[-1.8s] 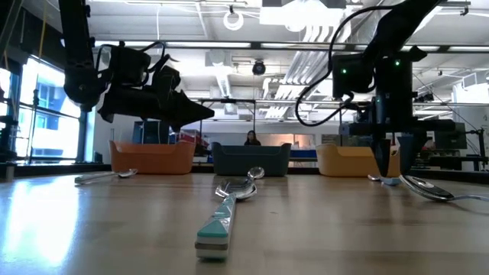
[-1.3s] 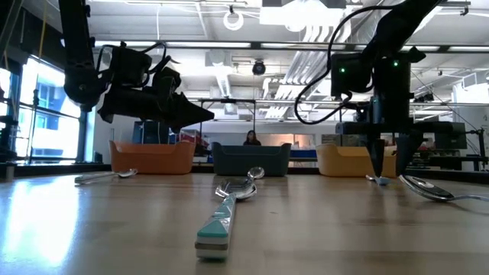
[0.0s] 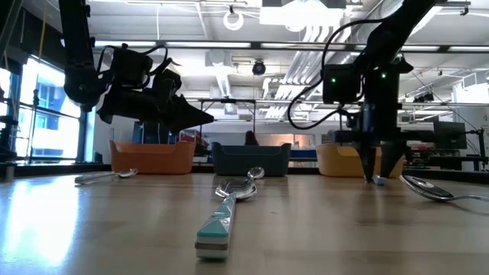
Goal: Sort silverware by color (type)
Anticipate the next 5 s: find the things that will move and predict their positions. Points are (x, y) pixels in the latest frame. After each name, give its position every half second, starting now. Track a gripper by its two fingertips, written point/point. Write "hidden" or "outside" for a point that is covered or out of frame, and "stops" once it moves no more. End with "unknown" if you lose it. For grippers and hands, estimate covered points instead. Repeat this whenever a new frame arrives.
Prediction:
blue-handled spoon: (377, 180) (379, 155) (348, 139) hidden hidden hidden hidden hidden hidden hidden hidden
robot's left gripper: (214, 120)/(214, 120) (214, 120)/(214, 120) (214, 120)/(214, 120) (215, 119)/(215, 119) (220, 112)/(220, 112) (223, 125)/(223, 125) (215, 130)/(215, 130) (212, 136)/(212, 136) (212, 136)/(212, 136) (218, 138)/(218, 138) (196, 141)/(196, 141)
robot's right gripper: (375, 185)/(386, 185) (364, 158)/(365, 158) (338, 139)/(338, 139) (352, 159)/(352, 158) (341, 139)/(341, 139) (317, 125)/(318, 125) (303, 118)/(303, 118) (301, 115)/(301, 116) (302, 117)/(302, 117) (296, 107)/(296, 107) (296, 94)/(297, 94)

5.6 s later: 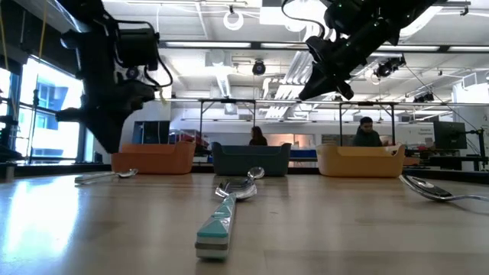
gray-handled spoon: (107, 176) (107, 176) (105, 176) (119, 159) (193, 98) (229, 104) (247, 134) hidden hidden hidden hidden
robot's left gripper: (112, 152)/(114, 151) (105, 162)/(120, 158) (102, 180)/(116, 179) (116, 168)/(117, 168) (197, 96)/(197, 95) (236, 97)/(237, 97) (247, 142)/(247, 142) (244, 164)/(245, 164) (245, 111)/(249, 109) (229, 95)/(229, 94) (223, 98)/(223, 98)
robot's right gripper: (301, 99)/(301, 99) (301, 99)/(301, 99) (301, 99)/(301, 99) (301, 99)/(301, 99) (302, 100)/(302, 100) (307, 104)/(307, 104) (306, 103)/(306, 103) (301, 96)/(301, 96) (302, 95)/(302, 96) (347, 77)/(354, 87) (469, 118)/outside

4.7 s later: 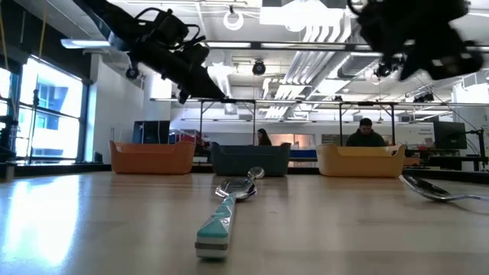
pink-handled spoon: (472, 196) (472, 196) (448, 191) (392, 158) (301, 86) (259, 43) (258, 37) (255, 37) (235, 45) hidden hidden
robot's left gripper: (224, 97)/(224, 97) (224, 97)/(224, 97) (224, 97)/(224, 97) (221, 101)/(221, 101) (224, 81)/(224, 80) (243, 46)/(241, 30) (272, 42)/(268, 24) (270, 32)/(270, 31) (248, 47)/(247, 47) (175, 118)/(175, 118) (160, 152)/(160, 152)
robot's right gripper: (386, 66)/(399, 81) (458, 155)/(486, 168) (471, 211)/outside (382, 156)/(383, 156) (279, 75)/(279, 75) (262, 37)/(262, 37) (261, 30)/(261, 30) (261, 28)/(261, 29) (266, 29)/(269, 41) (273, 31)/(277, 42) (274, 32)/(278, 43)

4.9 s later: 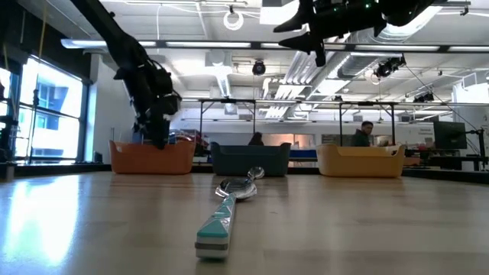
robot's left gripper: (162, 148)/(162, 148) (156, 163)/(156, 163) (156, 144)/(159, 143) (177, 94)/(179, 93) (165, 99)/(165, 99) (74, 109)/(74, 109) (63, 144)/(63, 144) (67, 163)/(67, 163) (26, 138)/(26, 138) outside outside
robot's right gripper: (274, 33)/(278, 43) (274, 30)/(277, 41) (277, 31)/(280, 42) (293, 71)/(293, 71) (296, 72)/(296, 72) (294, 69)/(294, 69) (292, 70)/(292, 70) (308, 121)/(308, 121) (298, 162)/(299, 162) (263, 159)/(263, 159) (264, 160)/(264, 160)

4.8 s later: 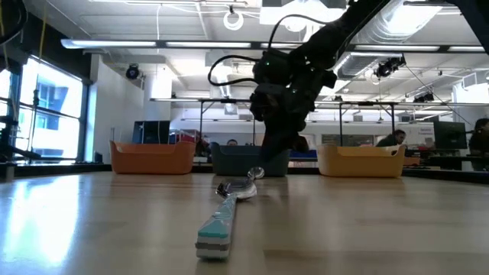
blue-handled spoon: hidden hidden hidden hidden (139, 96) (205, 72) (229, 72) (240, 67) (251, 71) (292, 91) (341, 116)
robot's left gripper: outside outside outside (38, 141)/(39, 141) (146, 93)/(146, 93) (208, 69)/(208, 69) (229, 67)/(229, 67) (239, 59)/(239, 59) (244, 64)/(245, 63) (240, 75)/(243, 68) (240, 78)/(242, 73)
robot's right gripper: (263, 160)/(263, 160) (265, 160)/(265, 160) (266, 161)/(266, 161) (270, 143)/(271, 143) (259, 89)/(259, 89) (237, 63)/(241, 72) (237, 64)/(244, 73) (236, 71)/(243, 79) (240, 78)/(241, 79) (285, 94)/(286, 95) (352, 128)/(353, 128)

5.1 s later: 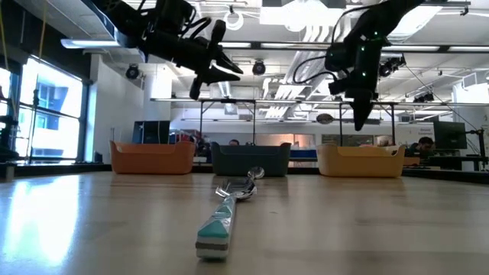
robot's left gripper: (241, 78)/(243, 73) (242, 76)/(244, 73) (243, 76)/(244, 73) (243, 76)/(244, 73) (243, 76)/(244, 73) (242, 77)/(243, 75) (236, 94)/(238, 92) (240, 115)/(242, 113) (243, 157)/(246, 155) (247, 153)/(250, 151) (247, 153)/(252, 149)
robot's right gripper: (357, 130)/(358, 130) (363, 156)/(363, 156) (367, 166)/(367, 166) (366, 166)/(366, 166) (366, 163)/(367, 163) (339, 142)/(339, 142) (334, 118)/(334, 118) (347, 134)/(347, 134) (344, 128)/(344, 128) stops

